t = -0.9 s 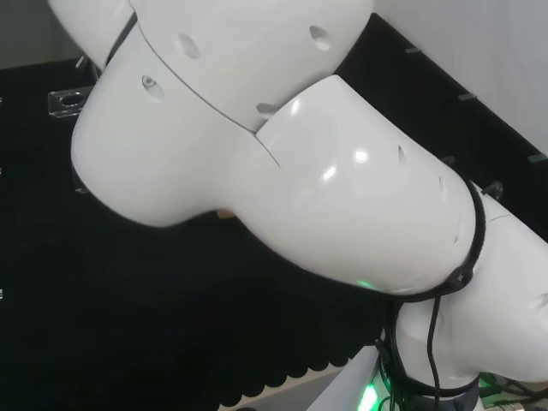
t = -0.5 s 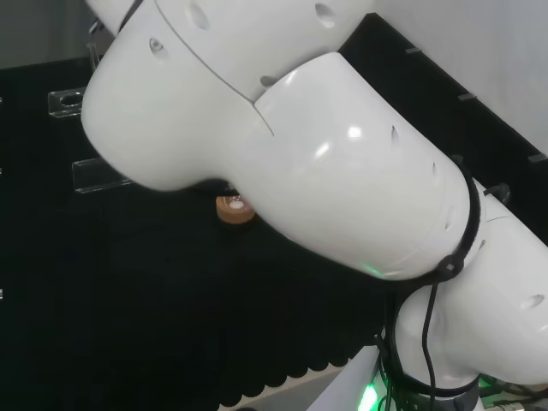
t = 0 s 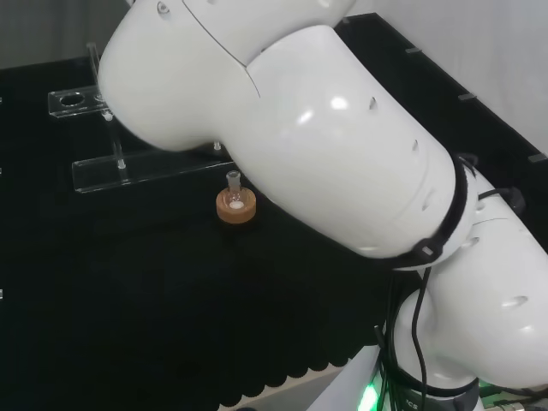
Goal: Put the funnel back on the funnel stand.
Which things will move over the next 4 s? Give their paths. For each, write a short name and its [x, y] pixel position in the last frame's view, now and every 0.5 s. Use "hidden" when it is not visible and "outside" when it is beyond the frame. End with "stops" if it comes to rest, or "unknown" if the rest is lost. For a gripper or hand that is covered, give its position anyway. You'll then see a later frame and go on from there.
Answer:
robot's hand: [243, 46] [238, 21] [233, 25] [232, 33] [236, 37] [236, 40] [234, 42] [236, 25] [238, 7]

